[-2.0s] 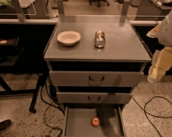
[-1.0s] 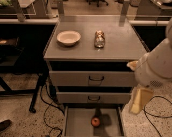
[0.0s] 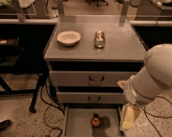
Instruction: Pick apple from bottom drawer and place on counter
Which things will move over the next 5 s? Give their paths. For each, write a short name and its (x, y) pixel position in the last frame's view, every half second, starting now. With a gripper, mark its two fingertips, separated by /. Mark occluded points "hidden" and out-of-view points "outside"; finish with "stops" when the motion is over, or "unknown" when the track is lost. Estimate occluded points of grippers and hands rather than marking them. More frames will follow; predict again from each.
robot gripper with yellow fingers: (118, 83)/(123, 130) (104, 95)/(107, 135) (99, 98)/(101, 135) (98, 98)/(100, 132) (97, 98)/(98, 130) (100, 100)/(99, 129) (103, 102)/(101, 128) (103, 103)/(101, 129) (101, 105)/(100, 130) (101, 107)/(100, 130) (101, 110)/(99, 133)

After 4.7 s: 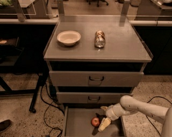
robot gripper with yellow fingers: (101, 107)/(99, 130) (101, 112)/(99, 134) (101, 113)/(99, 135) (100, 113)/(97, 135) (98, 113)/(95, 133) (97, 112)/(94, 131) (97, 112)/(94, 131) (96, 112)/(93, 132) (96, 113)/(93, 132) (96, 114)/(93, 131) (94, 116)/(92, 130)

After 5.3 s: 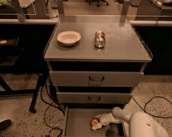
red apple: (95, 123) (94, 124) (94, 124) (95, 124) (97, 127) (99, 123) (102, 120) (101, 118) (102, 115) (103, 111) (103, 111)
robot gripper with yellow fingers: (94, 117)/(92, 129) (93, 118)/(92, 128) (93, 119)/(92, 128) (93, 119)/(92, 129) (95, 121)/(94, 132) (98, 117)/(96, 129) (100, 113)/(97, 125) (100, 112)/(97, 124) (100, 108)/(97, 120) (102, 104)/(98, 117) (102, 104)/(98, 117)

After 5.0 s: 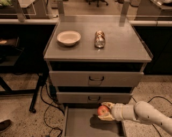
red apple: (103, 111) (106, 104) (108, 97) (109, 93) (114, 80) (120, 73) (125, 65) (133, 53) (141, 45) (139, 40) (136, 36)
robot gripper with yellow fingers: (102, 104)/(98, 117) (104, 96)/(100, 110) (106, 88)/(102, 103) (108, 84)/(103, 99) (113, 71)/(107, 86) (120, 64)/(112, 79) (125, 55)/(116, 70) (133, 43)/(123, 59) (141, 34)/(130, 51) (139, 29)/(129, 46) (135, 26)/(127, 42)

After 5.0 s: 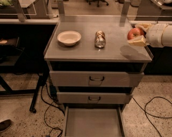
red apple: (136, 36) (133, 37) (129, 38) (128, 39) (127, 41) (125, 42) (124, 42) (123, 42) (122, 43) (121, 43) (120, 43)
robot gripper with yellow fingers: (135, 26)/(127, 42) (130, 28)/(126, 44) (126, 29)/(124, 45) (124, 31)/(123, 47) (123, 32)/(122, 48) (121, 33)/(121, 48) (120, 34)/(120, 48) (119, 34)/(120, 48) (118, 35)/(119, 49) (117, 36)/(118, 49) (116, 36)/(117, 49)

